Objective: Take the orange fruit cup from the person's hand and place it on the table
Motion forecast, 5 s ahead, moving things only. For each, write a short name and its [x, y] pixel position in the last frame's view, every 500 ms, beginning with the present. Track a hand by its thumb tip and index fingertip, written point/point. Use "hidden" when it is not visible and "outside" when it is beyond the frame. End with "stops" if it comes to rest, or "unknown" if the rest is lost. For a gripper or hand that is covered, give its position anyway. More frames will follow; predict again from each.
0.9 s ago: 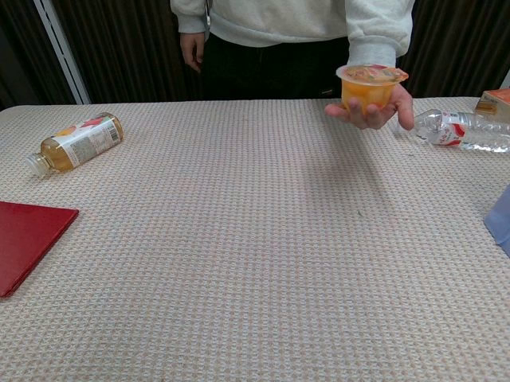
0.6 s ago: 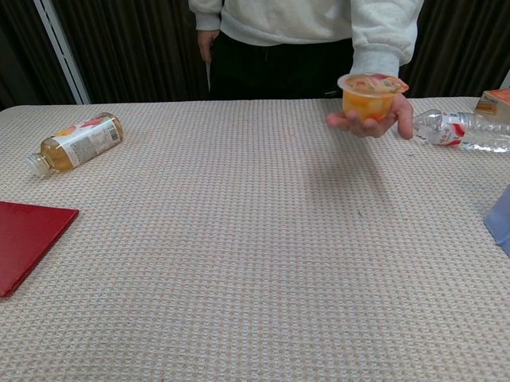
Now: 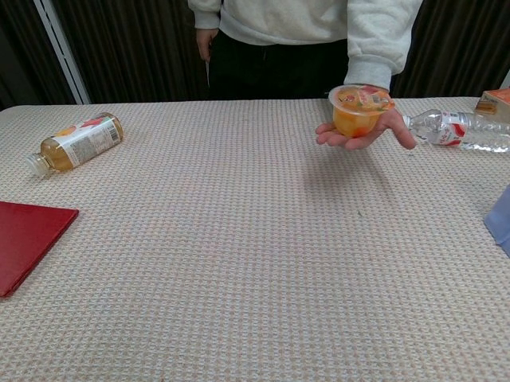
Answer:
orange fruit cup: [359, 110] [359, 117] [358, 123] [359, 125] [358, 126] [359, 130] [370, 102] [442, 125] [461, 187] [463, 229] [466, 231]
robot hand: outside outside [472, 128]/[461, 61] [406, 129]/[398, 73] [369, 136]/[362, 86] [363, 146]/[356, 103] [373, 122]/[366, 76] [447, 150]/[433, 92] [469, 216]/[446, 151] [472, 259]/[444, 191] outside
human hand on the right: [411, 147]/[347, 146] [412, 154]/[349, 157] [411, 160]/[346, 164] [410, 164]/[348, 167] [408, 166]/[348, 167] [400, 174]/[349, 172] [392, 172]/[341, 177] [382, 134]/[327, 134] [391, 134]/[338, 140] [405, 138]/[356, 152] [414, 133]/[367, 150]

